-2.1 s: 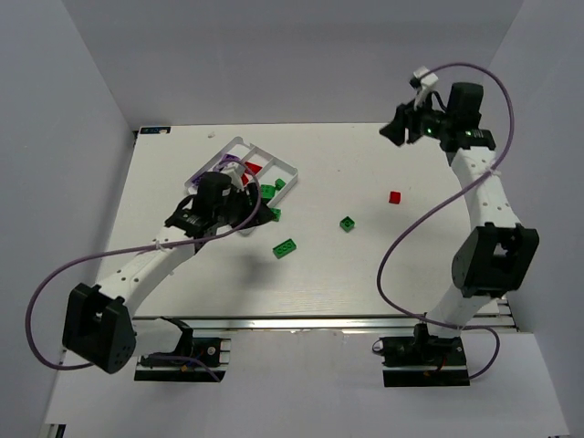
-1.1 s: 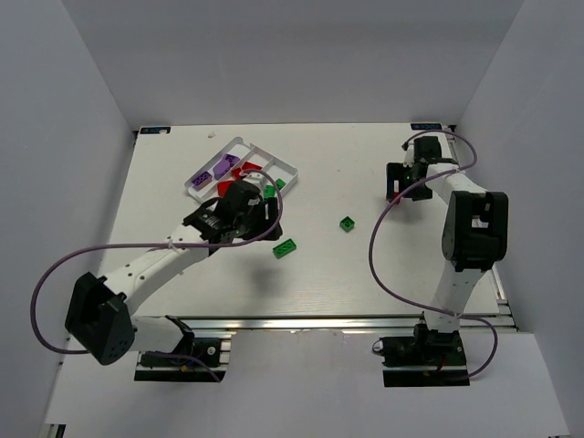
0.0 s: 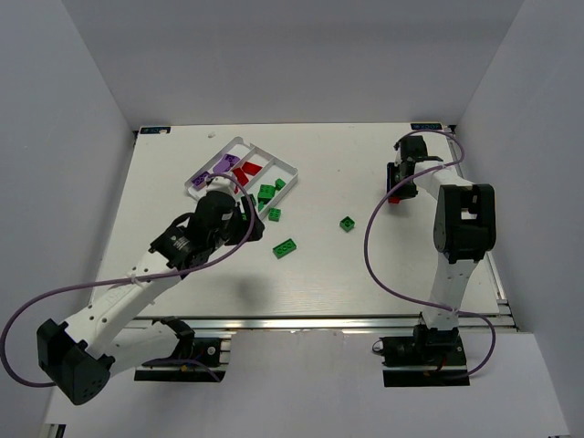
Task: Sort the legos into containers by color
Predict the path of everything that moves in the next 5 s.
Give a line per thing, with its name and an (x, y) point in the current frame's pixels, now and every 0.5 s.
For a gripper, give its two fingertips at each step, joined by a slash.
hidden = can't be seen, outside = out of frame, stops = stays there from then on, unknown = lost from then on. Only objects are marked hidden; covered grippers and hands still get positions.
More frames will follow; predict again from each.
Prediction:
small red brick: (394, 197) (381, 190) (302, 165) (251, 170) (244, 171) (246, 172) (246, 172) (246, 172) (246, 172) (246, 172) hidden
long green brick: (284, 247) (284, 247) (284, 247) (284, 247) (284, 247) (284, 247) (284, 247) (284, 247) (284, 247) (282, 247) (272, 226)
robot's left gripper: (239, 228)/(263, 225) (231, 226)/(254, 222) (217, 224)/(241, 218) (197, 228)/(222, 217) (194, 229)/(220, 216) (204, 225)/(231, 214) (262, 230)/(267, 230) (270, 243)/(290, 249) (271, 239)/(289, 249) (276, 241)/(290, 250) (278, 245)/(287, 250)
robot's right gripper: (390, 198)/(400, 198) (381, 194)/(390, 192) (296, 167)/(301, 160) (245, 174)/(250, 167) (238, 170)/(245, 164) (237, 171)/(252, 157) (311, 137)/(312, 137) (355, 213)/(366, 202) stops

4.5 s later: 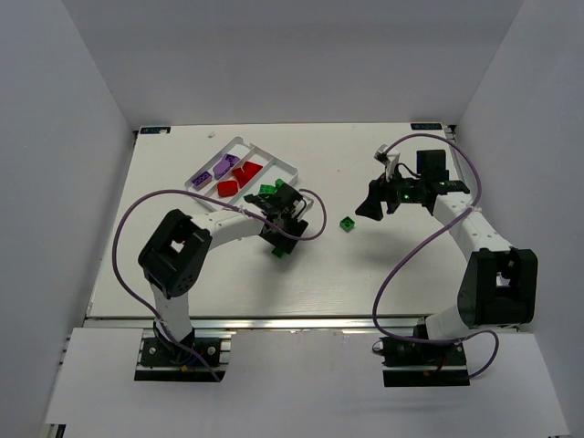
long green brick: (283, 248) (273, 227) (262, 205) (252, 202) (248, 206) (248, 206) (248, 206) (248, 206) (248, 206) (248, 206) hidden
small green brick: (347, 224) (347, 224) (347, 224) (347, 224) (347, 224) hidden hidden hidden hidden (273, 187) hidden
robot's left gripper: (275, 241)/(290, 251) (279, 245)/(287, 250) (276, 206)/(286, 209) (244, 197)/(257, 201) (234, 189)/(261, 195) (214, 175)/(245, 172) (210, 195)/(241, 190) (212, 211)/(240, 203) (217, 226)/(242, 216) (245, 231)/(266, 224) (265, 229)/(286, 230)
robot's right gripper: (356, 211)/(367, 199) (356, 211)/(367, 199) (361, 205)/(361, 205) (354, 216)/(359, 210) (346, 229)/(361, 212) (341, 228)/(356, 215) (340, 222)/(347, 215) (288, 183)/(294, 176) (266, 180)/(272, 174) (275, 175)/(287, 159) (341, 172)/(348, 165)

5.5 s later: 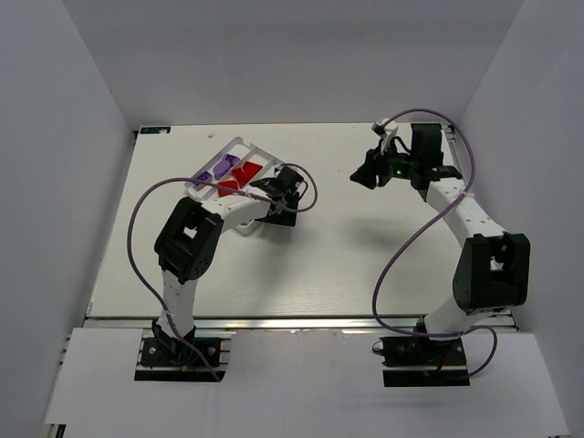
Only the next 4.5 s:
robot's left gripper: (265, 219)/(286, 223) (270, 213)/(287, 217) (279, 213)/(289, 215) (271, 186)/(281, 187) (255, 175)/(270, 175) (251, 177)/(277, 174) (243, 167)/(270, 164) (239, 174)/(266, 171) (234, 179)/(261, 176) (233, 178)/(260, 176)
robot's right gripper: (350, 177)/(357, 170) (354, 174)/(361, 167) (353, 174)/(361, 167) (357, 177)/(358, 177) (356, 183)/(362, 177) (355, 189)/(372, 173) (378, 190)/(404, 176) (390, 194)/(419, 188) (392, 195)/(422, 190) (393, 197)/(423, 193)

